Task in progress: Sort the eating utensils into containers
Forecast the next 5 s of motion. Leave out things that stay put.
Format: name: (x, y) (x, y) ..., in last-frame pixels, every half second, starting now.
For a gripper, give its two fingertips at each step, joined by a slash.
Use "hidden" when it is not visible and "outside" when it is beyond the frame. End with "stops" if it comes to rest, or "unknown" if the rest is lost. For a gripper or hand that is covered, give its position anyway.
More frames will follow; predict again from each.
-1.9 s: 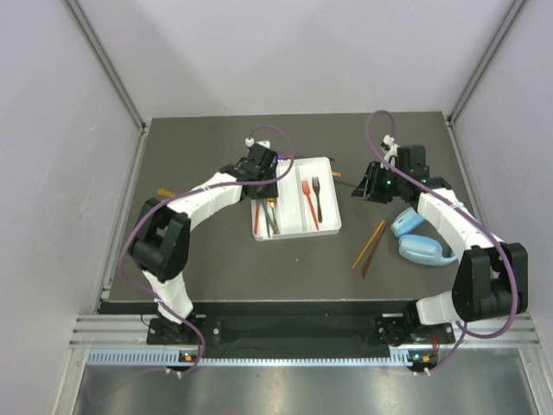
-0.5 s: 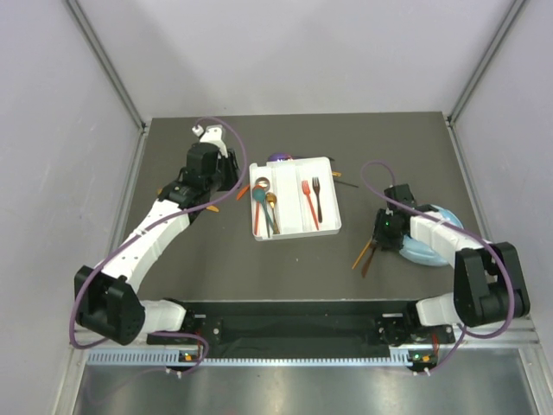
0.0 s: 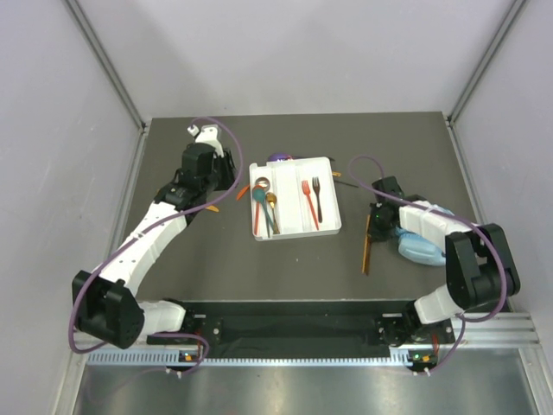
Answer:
copper knife: (369, 247) (361, 250) (348, 238) (313, 240) (294, 257) (292, 261) (292, 264) stops
robot's left gripper: (227, 174)/(238, 173) (225, 174)/(235, 173) (224, 174)/(234, 173) (215, 175)/(225, 173) (199, 175)/(211, 173) (178, 175)/(191, 170) (177, 178)/(190, 173) (175, 180)/(188, 175) stops
robot's right gripper: (371, 240)/(371, 241) (362, 242)/(363, 242) (351, 228)/(351, 228) (304, 229)/(304, 228) (284, 253)/(284, 252) (288, 268)/(288, 267) (292, 265)/(295, 252) (283, 253)/(291, 243) (286, 278)/(296, 272) (290, 285)/(301, 282) (294, 266)/(305, 261)

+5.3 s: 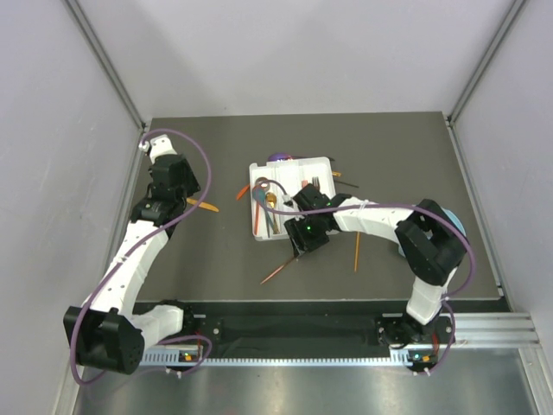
copper knife: (285, 265) (285, 265) (285, 265) (285, 265) (285, 265) (286, 267) (301, 277) (320, 283) (330, 264) (326, 236) (318, 210)
robot's right gripper: (297, 255)/(309, 249) (300, 263)/(310, 259) (279, 270)/(292, 271) (271, 265)/(286, 272) (280, 257)/(292, 264) (289, 264)/(290, 264) (307, 277)/(307, 277) (325, 279)/(325, 279) (337, 260)/(337, 260) (324, 228)/(325, 228) (314, 195)/(314, 195)

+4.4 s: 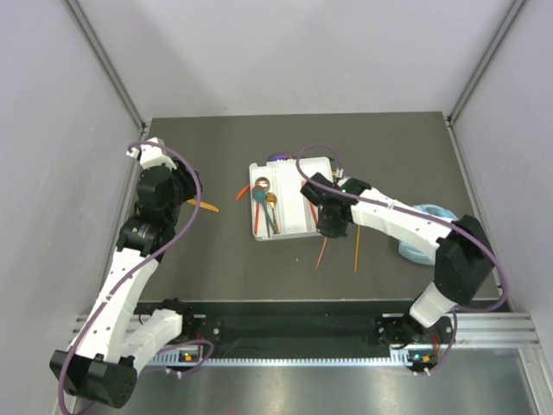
copper knife: (327, 239) (319, 214) (316, 205) (315, 205) (315, 205) (318, 203) (321, 192) (319, 194) (316, 197) stops
robot's left gripper: (184, 177)/(196, 172) (186, 178)/(198, 173) (187, 179)/(199, 174) (188, 179)/(200, 175) (188, 179)/(200, 175) (188, 180)/(200, 175) (188, 180)/(200, 175) (188, 180)/(200, 176) (188, 180)/(200, 176) (191, 183)/(204, 178) (195, 186)/(207, 183)
robot's right gripper: (329, 234)/(329, 234) (313, 200)/(313, 200) (323, 197)/(326, 197) (315, 200)/(324, 199) (313, 205)/(321, 204) (319, 202)/(319, 202) (319, 183)/(319, 183) (318, 191)/(319, 191) (314, 195)/(316, 194) (317, 201)/(323, 201) (339, 180)/(354, 179)

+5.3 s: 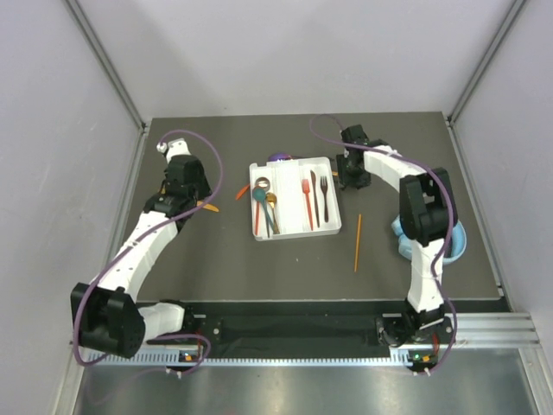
copper knife: (315, 198) (315, 198) (315, 198) (313, 198) (312, 198) (312, 198) (310, 205) (304, 227) (305, 236) (308, 241) (308, 241)
white cutlery tray: (295, 199) (295, 199) (295, 199) (292, 199) (291, 199) (291, 199) (288, 205) (280, 226) (280, 234) (284, 236) (284, 236)
orange plastic knife: (253, 182) (253, 182) (253, 182) (252, 183) (252, 184) (252, 184) (252, 186) (251, 189) (250, 194) stops
orange plastic fork: (308, 204) (308, 204) (308, 204) (306, 204) (305, 204) (305, 204) (302, 211) (296, 232) (296, 241) (300, 246) (300, 246)
dark metal fork: (325, 199) (325, 199) (325, 199) (323, 199) (321, 199) (321, 199) (319, 205) (313, 228) (314, 238) (318, 244) (318, 244)
black chopstick: (328, 178) (327, 179) (327, 180) (327, 180) (327, 180) (327, 180) (326, 184) (323, 201) (323, 209) stops
robot's left gripper: (190, 188)/(203, 184) (217, 182)/(227, 178) (238, 185)/(248, 182) (248, 183)/(257, 180) (246, 189)/(253, 188) (248, 189)/(248, 189) (247, 193)/(247, 193) (240, 210)/(240, 210) (242, 215)/(249, 215) (243, 169)/(255, 169) (241, 172)/(251, 173)
robot's right gripper: (344, 188)/(357, 187) (338, 183)/(350, 182) (335, 185)/(347, 185) (332, 186)/(344, 186) (327, 181)/(341, 181) (330, 192)/(330, 192) (328, 197)/(328, 197) (322, 224)/(322, 224) (318, 241)/(326, 239) (339, 191)/(349, 190) (345, 207)/(355, 206)

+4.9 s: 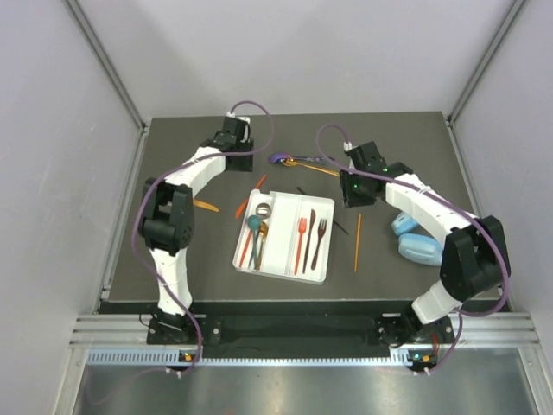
orange plastic knife: (251, 196) (251, 196) (250, 196) (244, 198) (224, 201) (236, 191) (284, 212) (303, 234) (310, 246) stops
robot's left gripper: (238, 168)/(249, 168) (247, 178)/(257, 179) (254, 180)/(261, 181) (249, 183)/(249, 183) (224, 184)/(224, 184) (238, 163)/(238, 163) (296, 192)/(296, 192) (310, 213)/(310, 213) (317, 223)/(317, 223) (312, 222)/(315, 222) (304, 206)/(314, 207)
robot's right gripper: (345, 205)/(355, 204) (346, 212)/(356, 212) (345, 214)/(354, 214) (343, 215)/(352, 214) (342, 217)/(351, 217) (341, 218)/(350, 218) (356, 214)/(365, 216) (365, 205)/(374, 207) stops

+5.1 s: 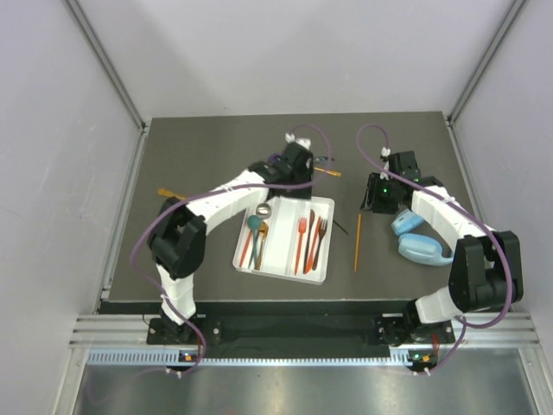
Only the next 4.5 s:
gold knife: (188, 201) (188, 201) (188, 201) (188, 201) (189, 200) (191, 201) (216, 198) (237, 190) stops
robot's left gripper: (299, 193)/(309, 194) (229, 157)/(240, 155) (183, 197)/(191, 191) (173, 197)/(181, 190) (173, 202)/(180, 195) (179, 196)/(180, 195) (214, 188)/(215, 188) (240, 187)/(240, 187) (235, 186)/(241, 185) (236, 196)/(241, 193)
robot's right gripper: (362, 208)/(373, 210) (327, 171)/(338, 170) (327, 196)/(337, 194) (335, 200)/(345, 199) (334, 200)/(344, 200) (333, 201)/(343, 200) (332, 200)/(341, 200) (333, 203)/(342, 203) stops

